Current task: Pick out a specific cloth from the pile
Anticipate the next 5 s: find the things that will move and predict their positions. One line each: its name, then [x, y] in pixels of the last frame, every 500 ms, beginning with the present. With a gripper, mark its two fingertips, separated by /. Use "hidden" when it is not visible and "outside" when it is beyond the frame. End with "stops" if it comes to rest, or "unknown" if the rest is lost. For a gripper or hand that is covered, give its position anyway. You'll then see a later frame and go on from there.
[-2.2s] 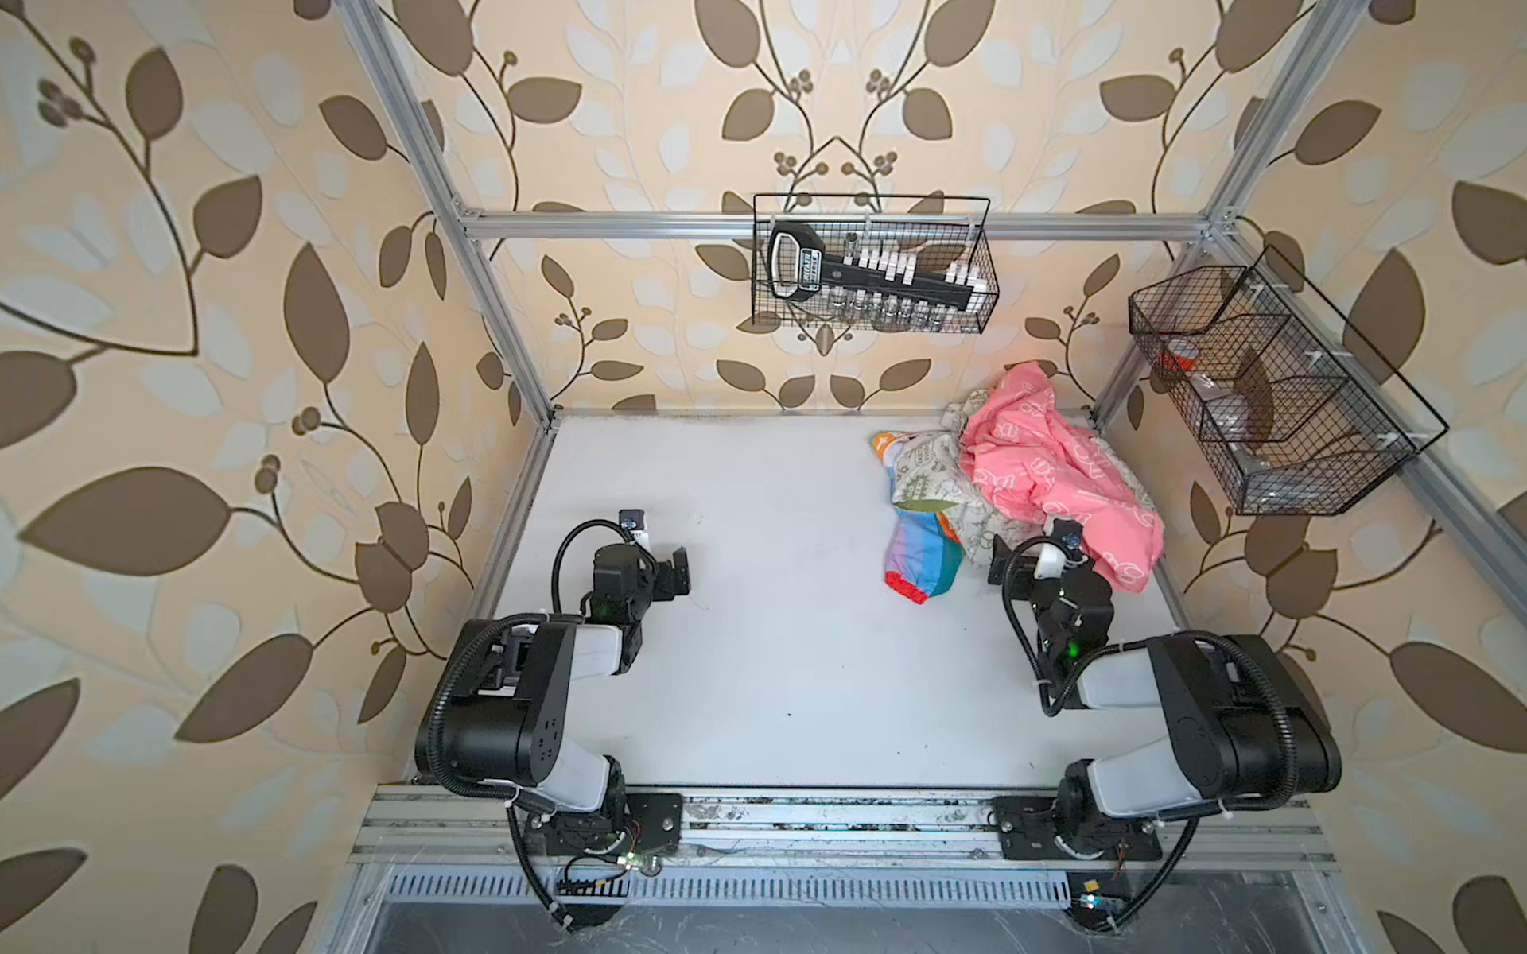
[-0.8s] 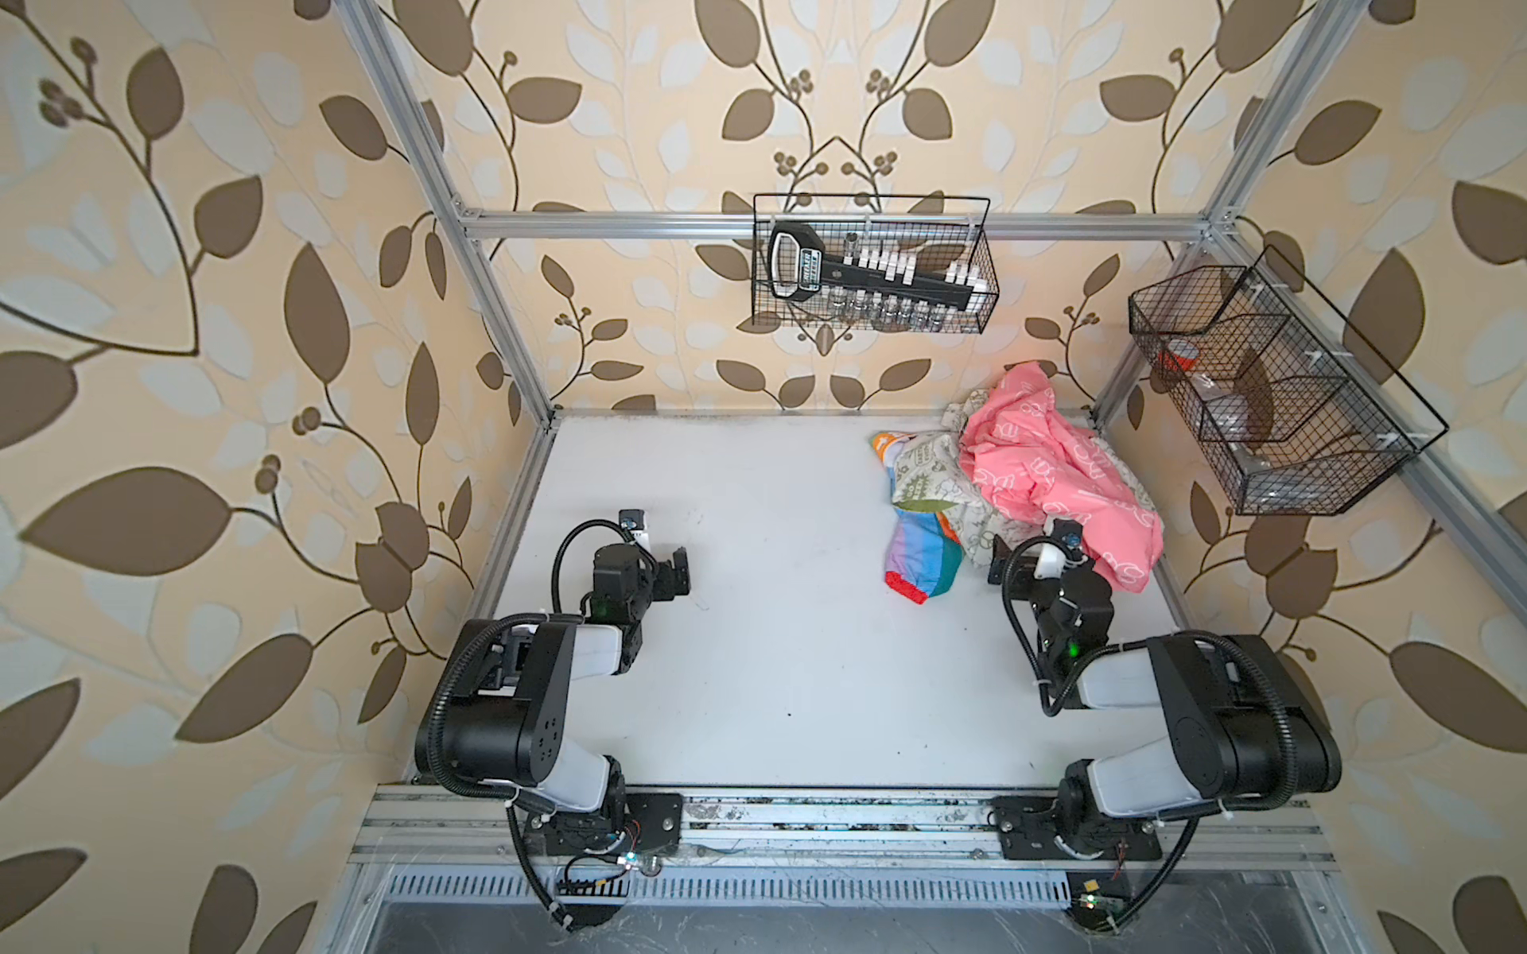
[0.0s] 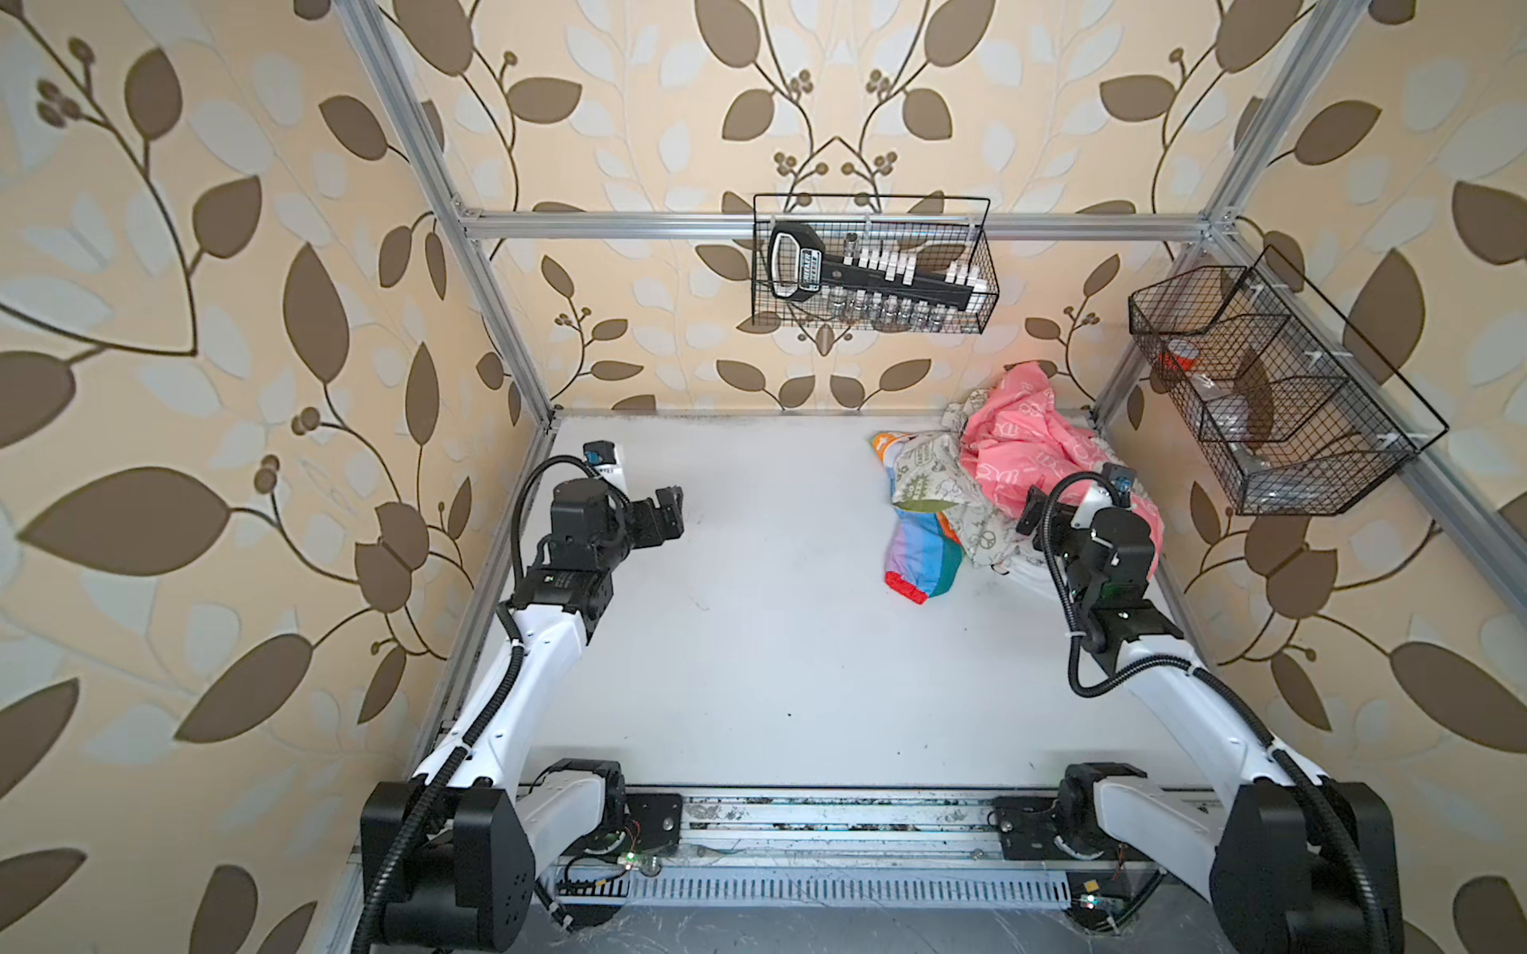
rainbow, red and white jacket: [935, 518] [935, 518] [935, 518] [935, 518] [935, 518] [935, 518] [934, 516] [947, 505] [970, 489] [993, 473] [983, 466]
pink cloth: [1055, 472] [1055, 472] [1055, 472] [1055, 472] [1055, 472] [1055, 472] [1055, 472] [1062, 476] [1074, 483] [1086, 490] [1084, 493]
cream and green patterned cloth: [978, 479] [978, 479] [978, 479] [978, 479] [978, 479] [978, 479] [978, 479] [990, 481] [1011, 485] [1031, 488] hidden
left gripper: [635, 491]/[680, 491] [705, 523]/[731, 528] [741, 549]/[762, 558] [743, 550]/[764, 559] [746, 552]/[767, 562] [747, 553]/[768, 563] [747, 553]/[768, 563] [741, 552]/[768, 563] [732, 549]/[768, 564] [722, 547]/[768, 565] [718, 546]/[766, 564]
right gripper: [1028, 496]/[1081, 496] [948, 543]/[978, 532] [894, 569]/[909, 549] [902, 547]/[917, 526] [901, 528]/[914, 513] [903, 526]/[912, 517] [906, 529]/[911, 524] [922, 503]/[927, 498] [946, 460]/[952, 454] [971, 416]/[978, 409] [981, 353]/[988, 348]

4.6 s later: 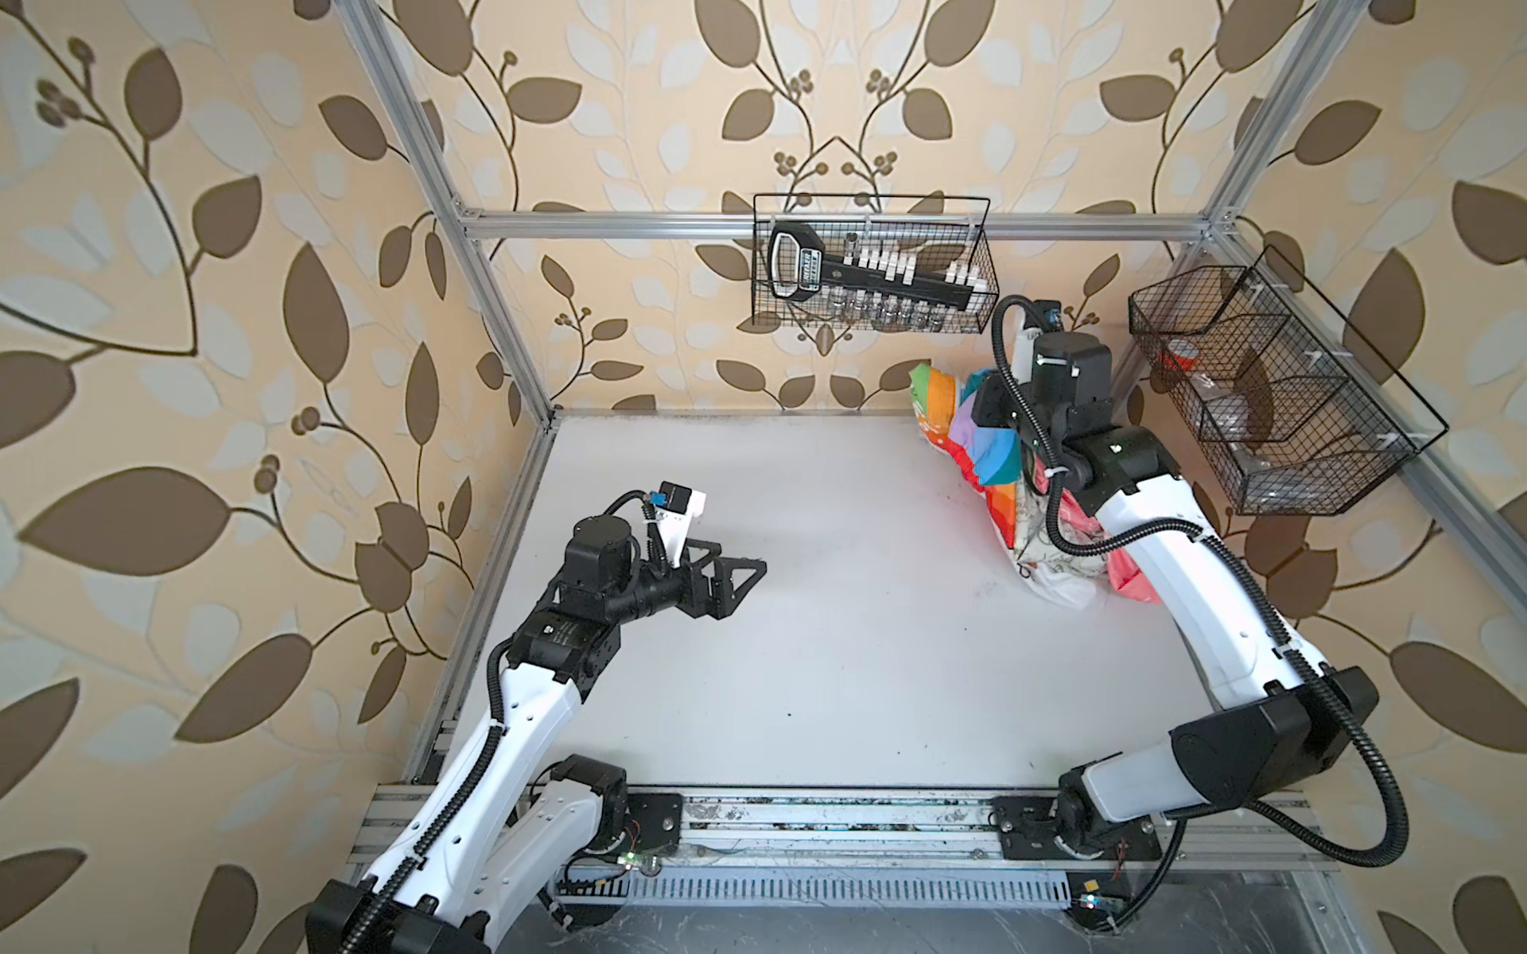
rainbow, red and white jacket: [997, 470] [980, 465] [963, 455] [943, 428] [890, 421] [781, 488] [762, 535] [760, 561] [743, 559] [709, 544] [679, 532]
pink cloth: [1088, 491] [1083, 494] [1075, 497] [1056, 498] [1040, 493] stops
cream and green patterned cloth: [1035, 489] hidden hidden hidden [991, 493] stops
left gripper: [721, 546]/[768, 565] [718, 546]/[766, 564] [715, 546]/[763, 562] [707, 543]/[758, 559] [682, 539]/[740, 552] [668, 539]/[727, 551] stops
right gripper: [976, 408]/[983, 401] [983, 339]/[990, 334] [991, 270]/[998, 268] [992, 210]/[1002, 207] [896, 199]/[904, 194] [757, 307]/[762, 300] [756, 448]/[760, 441] [773, 561]/[774, 552] [754, 593]/[754, 584] [704, 580]/[703, 571] [678, 570]/[676, 560]

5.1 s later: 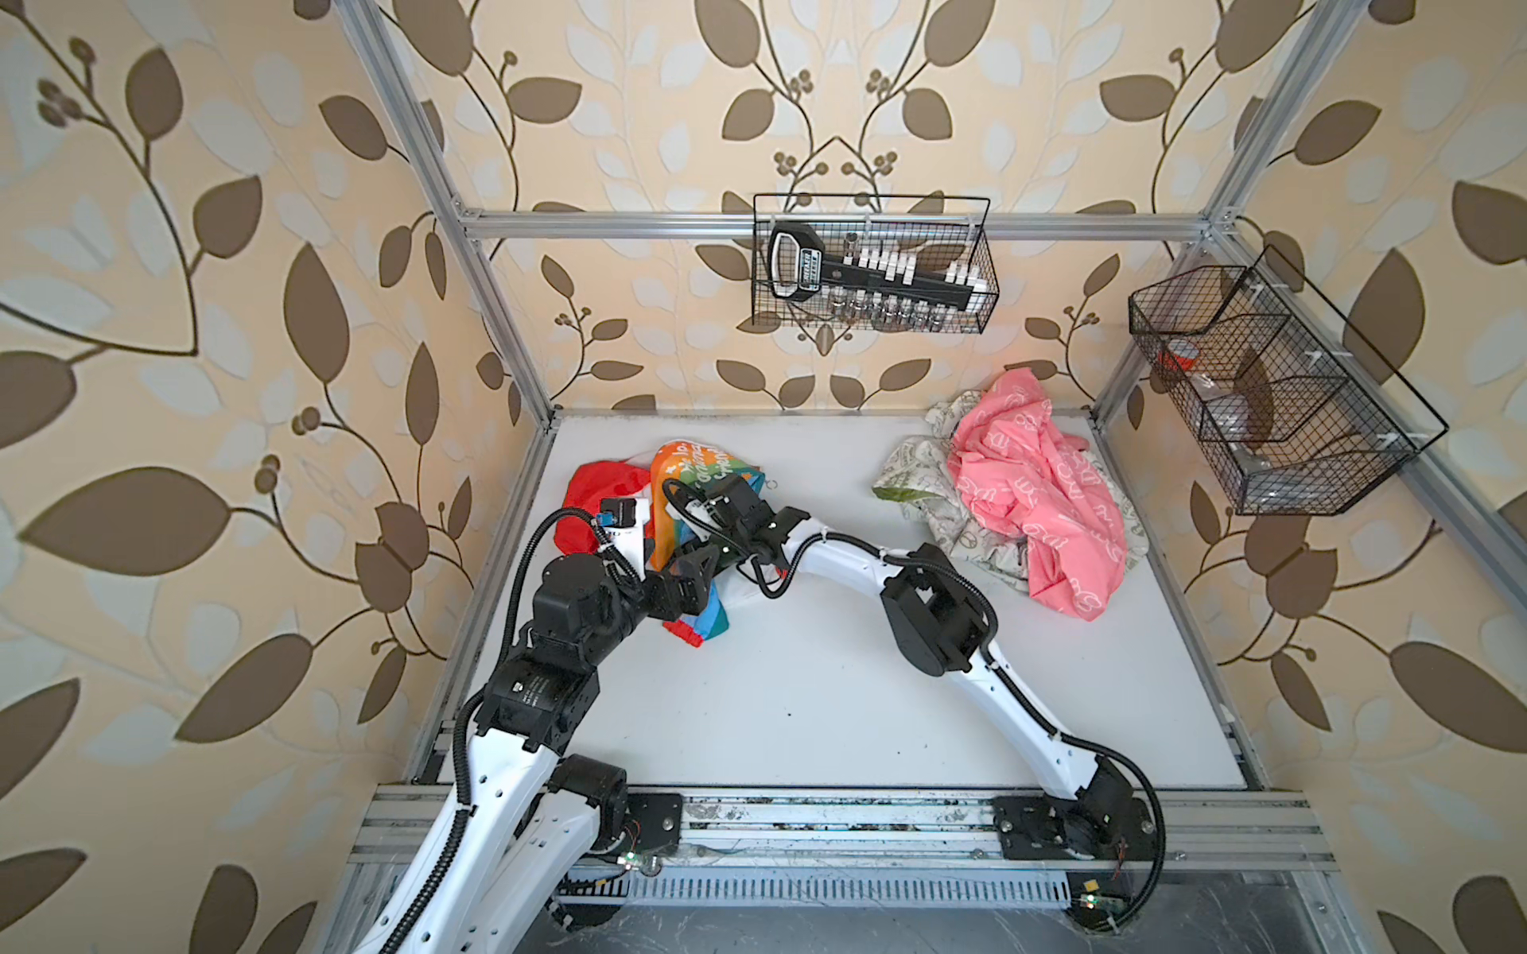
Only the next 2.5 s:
left gripper: [659, 541]/[718, 551] [654, 541]/[716, 551] [649, 544]/[711, 553] [618, 562]/[682, 569] [591, 577]/[667, 570] [595, 565]/[670, 560]
right gripper: [673, 568]/[671, 558] [704, 594]/[682, 565] [836, 580]/[812, 550] [952, 566]/[943, 533] [972, 555]/[1008, 544] [992, 545]/[1048, 544]

